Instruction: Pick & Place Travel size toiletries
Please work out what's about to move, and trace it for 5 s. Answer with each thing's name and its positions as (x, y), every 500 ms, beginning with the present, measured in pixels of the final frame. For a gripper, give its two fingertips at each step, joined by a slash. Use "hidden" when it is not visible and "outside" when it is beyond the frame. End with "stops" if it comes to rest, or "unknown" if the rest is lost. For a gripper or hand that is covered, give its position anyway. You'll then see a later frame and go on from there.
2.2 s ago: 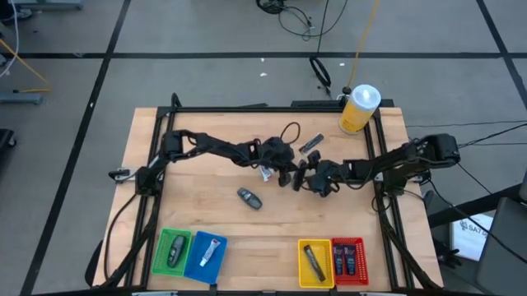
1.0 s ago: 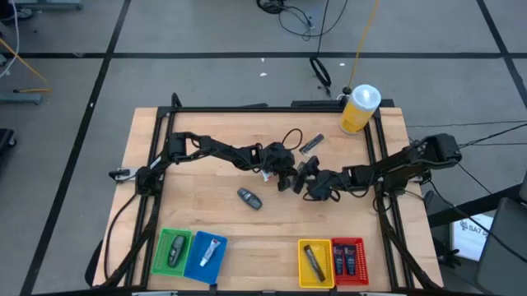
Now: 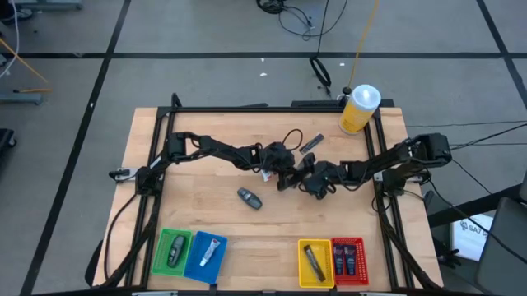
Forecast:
dark packaged comb: (297, 176) (296, 177) (293, 175) (290, 180) (297, 212) (304, 243) (310, 259) stops
robot's left gripper: (296, 174)/(296, 175) (295, 176)/(295, 176) (292, 172)/(293, 173) (276, 152)/(276, 153) (270, 172)/(270, 174) (273, 188)/(274, 190) (276, 189)/(277, 191) (275, 191)/(276, 193) (276, 183)/(276, 184) (282, 176)/(282, 177) (282, 178)/(282, 180)
robot's right gripper: (298, 177)/(296, 169) (299, 174)/(298, 168) (300, 172)/(300, 172) (292, 179)/(292, 179) (294, 202)/(294, 201) (303, 240)/(303, 239) (318, 266)/(319, 266) (308, 255)/(310, 251) (301, 177)/(303, 168) (295, 167)/(296, 156) (300, 175)/(301, 164)

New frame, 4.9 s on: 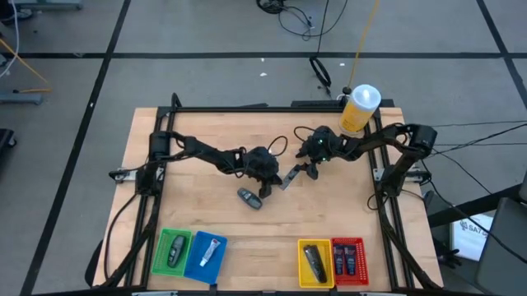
dark packaged comb: (290, 177) (286, 169) (288, 173) (288, 172) (287, 171) (286, 171) (303, 203) (324, 259) (324, 268) (319, 266) (314, 264)
robot's left gripper: (282, 181)/(282, 183) (276, 160)/(276, 162) (283, 180)/(283, 181) (283, 178)/(284, 179) (287, 178)/(287, 180) (285, 172)/(286, 174) (264, 163)/(265, 164) (265, 165)/(266, 166) (267, 170)/(268, 172) stops
robot's right gripper: (298, 173)/(299, 162) (302, 182)/(303, 173) (300, 185)/(301, 176) (295, 190)/(296, 182) (291, 182)/(295, 176) (292, 175)/(292, 175) (319, 191)/(319, 190) (334, 260)/(334, 260) (324, 256)/(324, 255) (316, 250)/(315, 245) (306, 178)/(306, 173)

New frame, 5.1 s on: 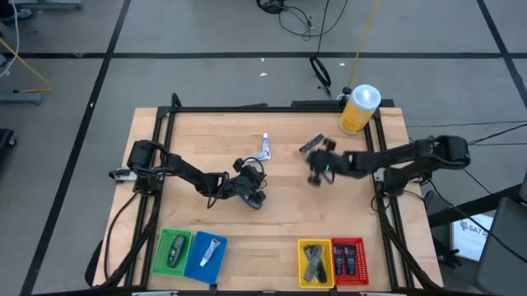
dark packaged comb: (311, 144) (308, 146) (300, 201) (300, 203) (301, 191) (303, 189) (303, 186) (300, 182) (300, 176) (305, 189) (311, 230)
robot's left gripper: (266, 173)/(267, 175) (265, 165)/(266, 167) (282, 174)/(283, 176) (297, 188)/(297, 189) (298, 188)/(299, 190) (300, 197)/(300, 199) (297, 189)/(297, 190) (297, 189)/(297, 189) (294, 190)/(294, 191) (270, 181)/(271, 182) (270, 185)/(270, 186)
robot's right gripper: (305, 161)/(307, 156) (307, 144)/(308, 144) (292, 187)/(292, 187) (303, 219)/(303, 219) (306, 197)/(306, 197) (310, 186)/(311, 181) (305, 195)/(306, 187) (302, 182)/(304, 177) (304, 176)/(304, 175) (309, 183)/(309, 182) (331, 240)/(331, 239)

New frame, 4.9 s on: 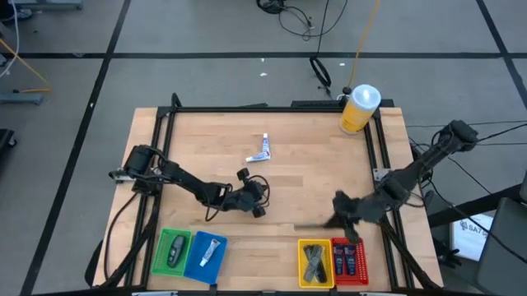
dark packaged comb: (311, 226) (312, 244) (314, 261) stops
small white toothpaste tube: (259, 157) (259, 157) (259, 157) (259, 157) (258, 157) (257, 158) (256, 158) (236, 186) (213, 239) (211, 262) (215, 261)
robot's left gripper: (269, 185)/(270, 186) (270, 182)/(271, 182) (269, 186)/(269, 186) (269, 186)/(269, 187) (259, 175)/(260, 177) (252, 157)/(256, 166) (257, 154)/(261, 162) (241, 170)/(241, 170) (215, 245)/(216, 245) (206, 266)/(212, 267) (222, 178)/(232, 188)
robot's right gripper: (324, 225)/(324, 225) (332, 251)/(331, 250) (323, 250)/(322, 250) (313, 250)/(306, 244) (289, 208)/(288, 199) (273, 185)/(276, 177) (277, 181)/(280, 174) (277, 182)/(280, 175) (274, 182)/(277, 175) (269, 182)/(271, 174) (273, 173)/(276, 166)

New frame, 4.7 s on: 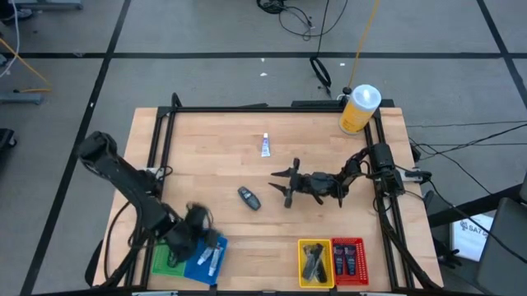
dark gray roll-on bottle: (249, 198) (249, 198) (249, 197) (235, 214) (217, 233) (197, 240) (177, 247) hidden hidden hidden hidden
robot's left gripper: (214, 237)/(223, 240) (238, 182)/(242, 196) (252, 189)/(247, 205) (254, 194)/(255, 202) (209, 240)/(216, 247) (160, 272)/(172, 273) (153, 245)/(166, 246) (165, 241)/(177, 244) (165, 242)/(182, 246) (180, 234)/(188, 235) (179, 227)/(180, 228)
robot's right gripper: (269, 182)/(271, 174) (273, 174)/(276, 166) (274, 175)/(277, 168) (274, 175)/(277, 168) (270, 168)/(274, 161) (251, 172)/(253, 164) (251, 172)/(252, 164) (251, 175)/(252, 167) stops

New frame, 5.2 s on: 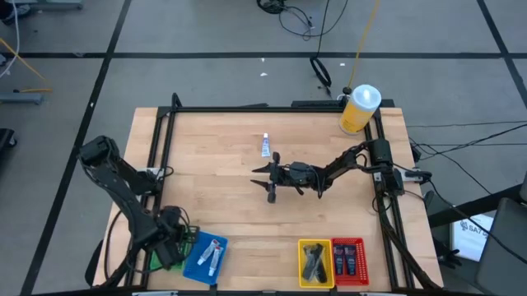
small white toothpaste tube: (215, 261) (215, 261) (215, 261) (213, 258) (211, 253) (209, 248) stops
blue plastic basket: (206, 257) (206, 257) (206, 257) (204, 255) (202, 251) (199, 247) stops
small white toothpaste tube: (208, 252) hidden hidden hidden hidden hidden (199, 243) stops
robot's left gripper: (180, 232)/(181, 232) (218, 236)/(218, 236) (212, 248)/(212, 248) (201, 243)/(202, 243) (195, 237)/(195, 237) (193, 230)/(193, 230) (172, 242)/(172, 242) (170, 239)/(170, 240) (181, 229)/(181, 229) stops

